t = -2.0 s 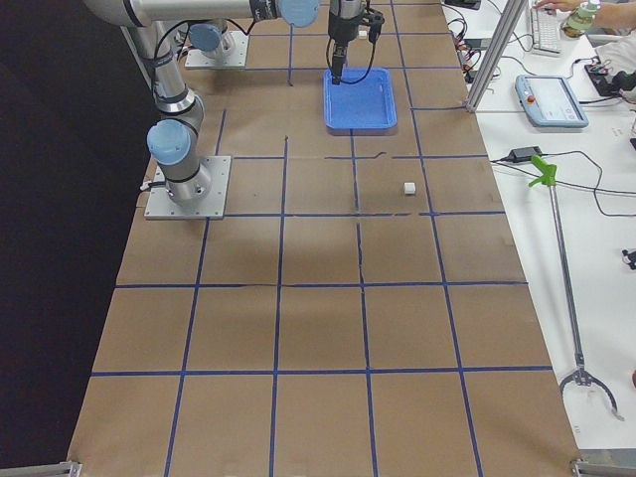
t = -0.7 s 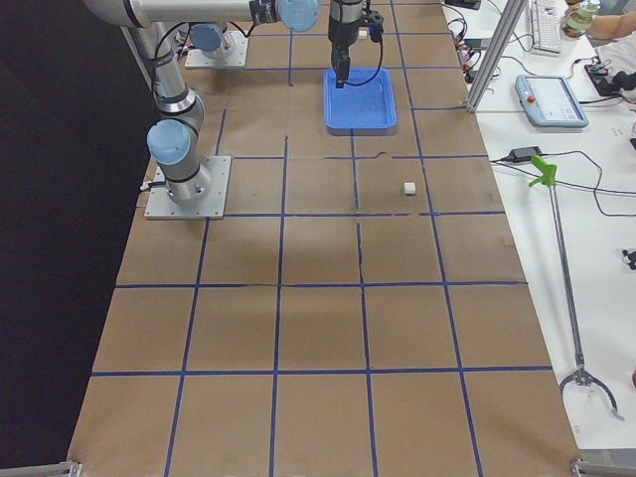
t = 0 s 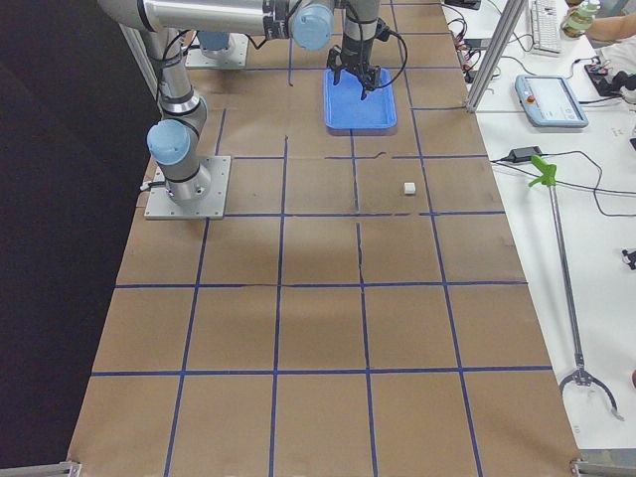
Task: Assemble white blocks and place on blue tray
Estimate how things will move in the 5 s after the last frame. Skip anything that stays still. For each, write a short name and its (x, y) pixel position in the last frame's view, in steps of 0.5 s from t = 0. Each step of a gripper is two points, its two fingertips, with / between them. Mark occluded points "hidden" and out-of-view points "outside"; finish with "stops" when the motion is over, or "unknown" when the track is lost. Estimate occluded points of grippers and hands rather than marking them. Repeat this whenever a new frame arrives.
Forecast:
small white block: hidden hidden hidden (362, 35) (362, 34) (362, 34) (363, 33) (361, 51) (360, 70) (359, 90) (357, 93)
right gripper: (364, 98)/(336, 83) (402, 115)/(368, 112) (418, 142)/(385, 142) (423, 173)/(393, 173) (423, 185)/(397, 185) (421, 187)/(399, 187) (418, 190)/(400, 190) (417, 189)/(401, 189) (416, 188)/(402, 188) (415, 187)/(403, 187) (412, 175)/(401, 175)
left gripper: outside outside outside (368, 38)/(369, 30) (367, 37)/(368, 30) (365, 36)/(366, 29) (364, 35)/(365, 29) (361, 52)/(364, 48) (357, 70)/(364, 68) (354, 88)/(364, 88) (352, 91)/(362, 91)

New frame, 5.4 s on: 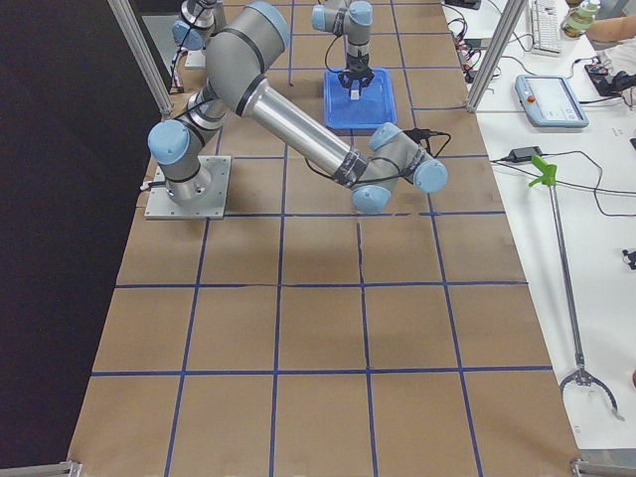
right gripper: (410, 165)/(399, 165) (398, 151)/(387, 151) (386, 137)/(375, 137) (374, 124)/(363, 124) (362, 109)/(352, 109) (354, 100)/(344, 100) stops
left gripper: (350, 92)/(360, 92) (342, 71)/(357, 71) (334, 50)/(354, 50) (326, 29)/(352, 29) outside outside outside outside outside outside outside

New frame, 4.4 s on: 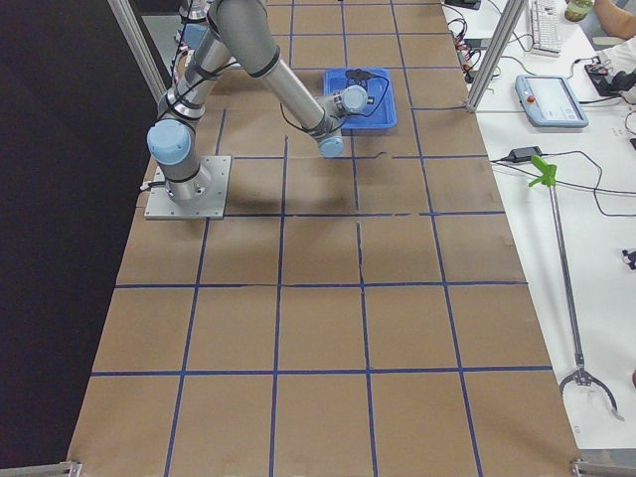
right gripper: (358, 101)/(348, 101) (358, 101)/(348, 101) (358, 101)/(348, 101) (358, 101)/(348, 101) (358, 101)/(347, 101) (360, 102)/(346, 101) (363, 102)/(346, 100) (366, 103)/(346, 98) (367, 105)/(346, 97) (363, 110)/(346, 98) (360, 116)/(347, 98)

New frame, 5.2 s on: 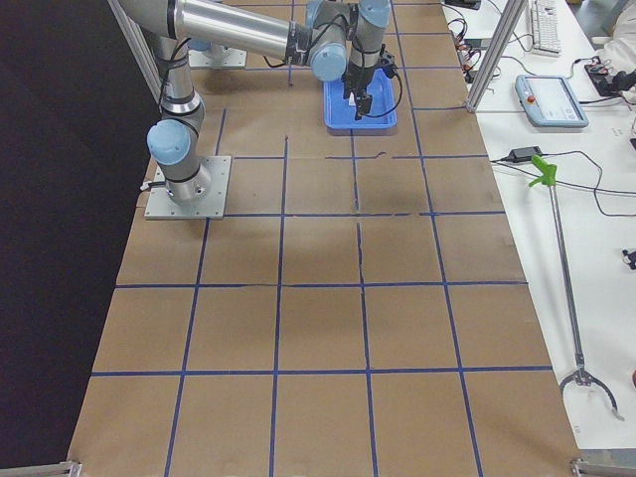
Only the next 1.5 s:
right gripper: (359, 118)/(347, 98) (349, 108)/(342, 91) (339, 98)/(337, 84) (332, 90)/(334, 79)

